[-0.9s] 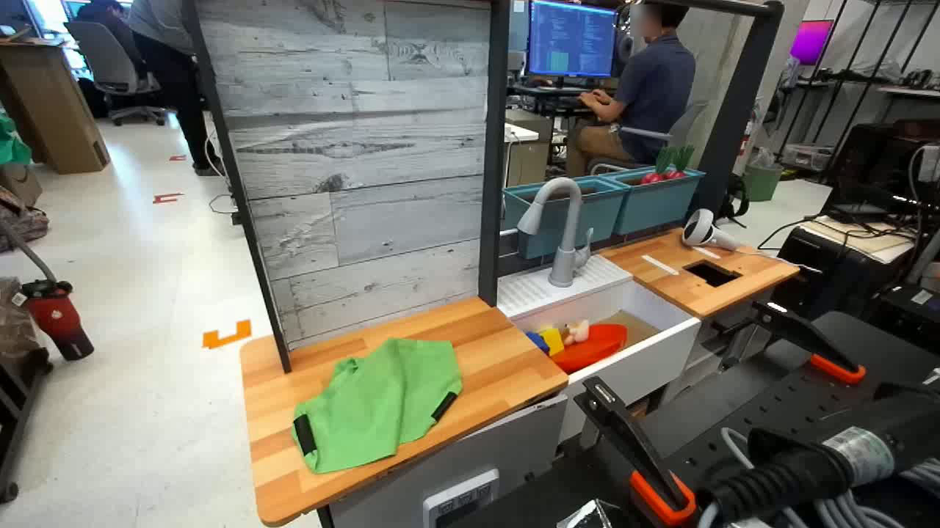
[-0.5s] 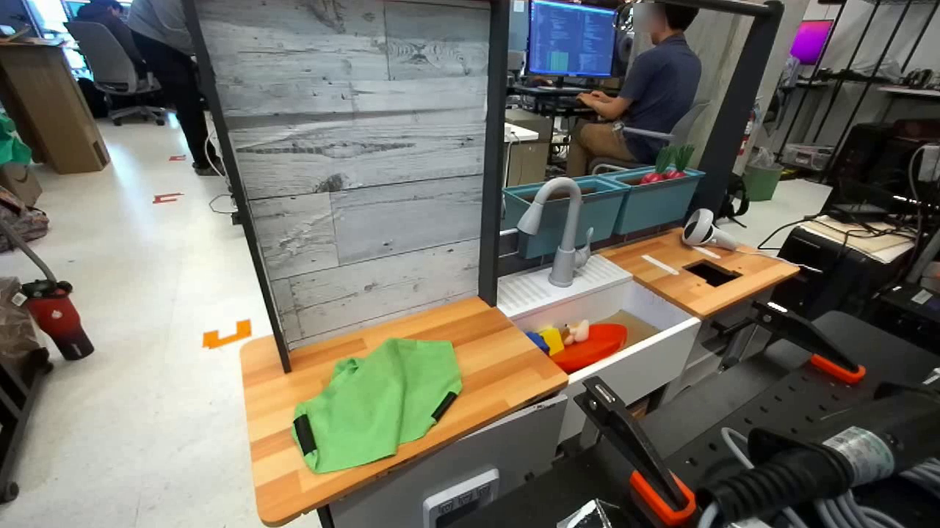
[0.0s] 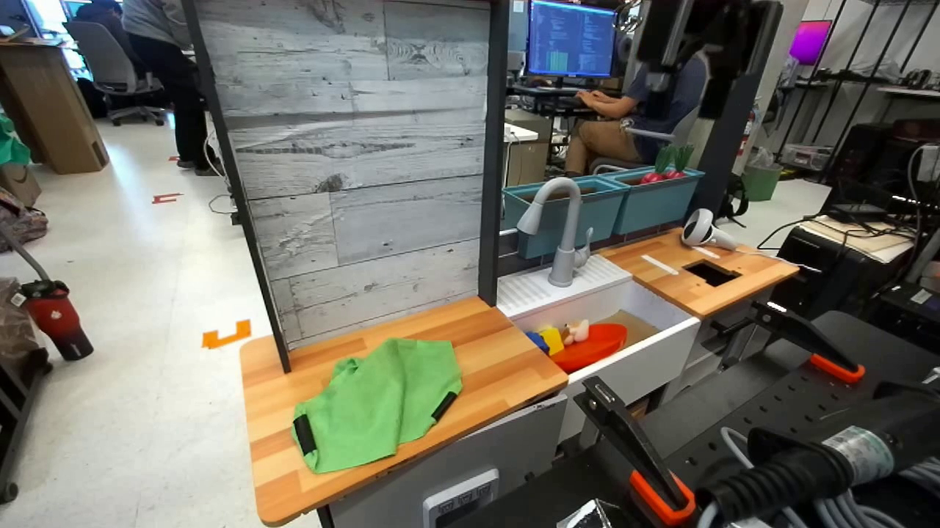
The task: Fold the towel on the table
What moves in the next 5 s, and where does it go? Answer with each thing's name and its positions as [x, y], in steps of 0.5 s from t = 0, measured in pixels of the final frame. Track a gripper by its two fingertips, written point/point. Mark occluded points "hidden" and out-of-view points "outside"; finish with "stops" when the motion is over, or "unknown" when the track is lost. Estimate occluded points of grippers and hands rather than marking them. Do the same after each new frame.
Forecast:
green towel: [378, 403] [378, 403] [378, 403] [378, 403] [378, 403] [400, 397] [436, 381] [466, 349] [449, 364] [431, 375] [404, 375]
gripper: [706, 121]/[657, 124] [615, 270]/[563, 288] [552, 354]/[496, 372] [492, 375]/[434, 391] [458, 388]/[417, 399] [444, 387]/[437, 389] [487, 355]/[485, 355] [511, 302]/[508, 302] [485, 308]/[482, 309] [459, 319]/[456, 320] [418, 316]/[415, 317]

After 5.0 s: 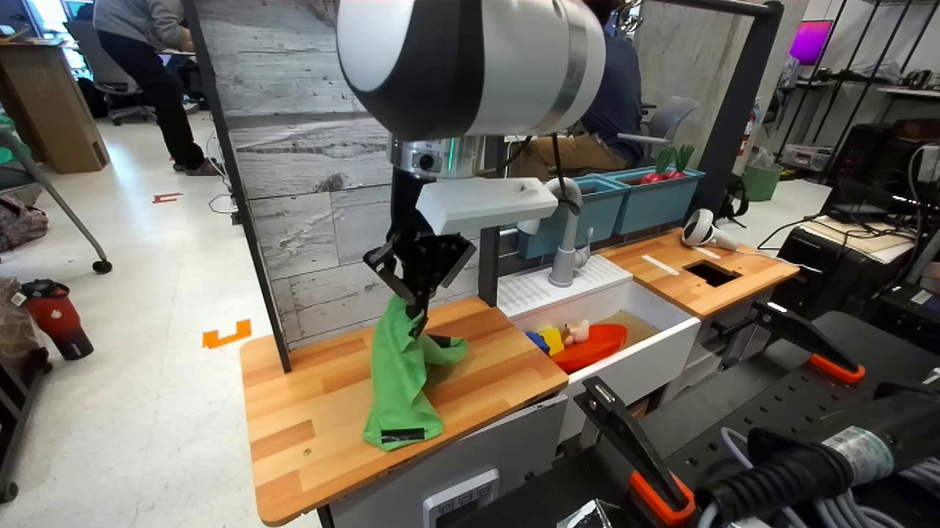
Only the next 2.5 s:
green towel: [404, 375] [397, 386] [389, 396] stops
gripper: [418, 316]/[415, 317] [390, 356]/[384, 359] [373, 374]/[350, 386] [361, 373]/[318, 396] [378, 357]/[317, 389] [405, 352]/[345, 384]

